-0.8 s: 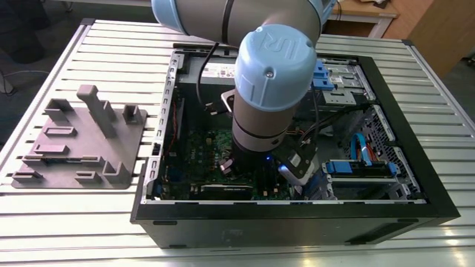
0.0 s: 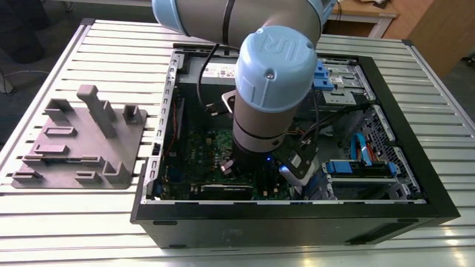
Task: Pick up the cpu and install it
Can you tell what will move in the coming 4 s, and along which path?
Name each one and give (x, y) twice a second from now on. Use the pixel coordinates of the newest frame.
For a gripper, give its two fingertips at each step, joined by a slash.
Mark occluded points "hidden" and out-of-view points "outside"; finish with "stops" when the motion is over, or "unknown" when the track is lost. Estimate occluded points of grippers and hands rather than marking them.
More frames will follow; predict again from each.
gripper: (252, 181)/(252, 181) (251, 180)/(251, 181) (251, 180)/(251, 180) (252, 178)/(252, 178) (253, 175)/(252, 175) (253, 174)/(252, 174) (250, 172)/(249, 172) (244, 170)/(244, 170) (240, 167)/(240, 167)

